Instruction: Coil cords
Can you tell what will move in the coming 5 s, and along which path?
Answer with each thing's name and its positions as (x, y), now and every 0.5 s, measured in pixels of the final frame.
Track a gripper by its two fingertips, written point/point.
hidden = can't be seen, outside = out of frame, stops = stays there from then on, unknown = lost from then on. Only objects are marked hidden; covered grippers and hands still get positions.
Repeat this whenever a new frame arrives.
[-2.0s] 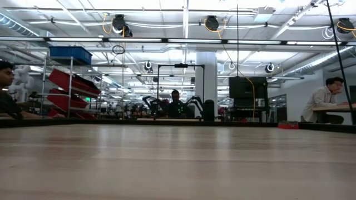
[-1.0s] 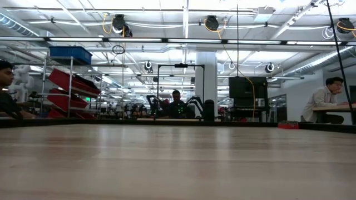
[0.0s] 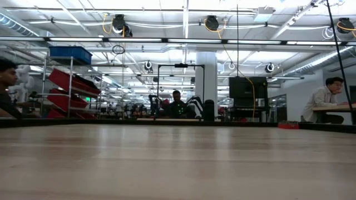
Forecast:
right gripper: (180, 111)/(182, 112) (180, 111)/(182, 112) (180, 111)/(182, 112) (179, 110)/(182, 111) (177, 108)/(180, 109) (177, 108)/(180, 109) (177, 107)/(179, 108) (176, 106)/(179, 108) (176, 106)/(179, 107) stops

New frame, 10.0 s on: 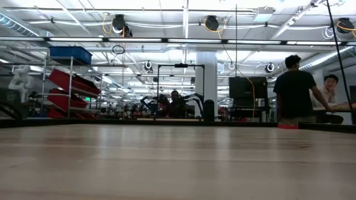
left gripper: (156, 113)/(154, 114) (156, 113)/(154, 114) (157, 113)/(155, 114) (156, 113)/(154, 114) (156, 113)/(154, 114) (156, 113)/(154, 114) (156, 113)/(154, 114) (156, 113)/(154, 114) (159, 111)/(157, 112) (170, 106)/(166, 107) (171, 105)/(168, 106)
right gripper: (175, 102)/(177, 103) (175, 102)/(177, 103) (175, 102)/(178, 103) (177, 105)/(180, 106) (179, 107)/(182, 108) (181, 109)/(184, 110) (183, 109)/(185, 110) (183, 109)/(186, 110) (183, 107)/(186, 108) (186, 103)/(189, 104) (186, 104)/(189, 105)

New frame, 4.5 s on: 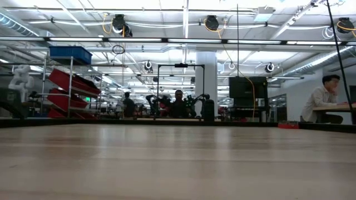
left gripper: (170, 106)/(166, 107) (171, 105)/(168, 106) (173, 104)/(169, 105) (173, 103)/(170, 104) (173, 102)/(169, 104) stops

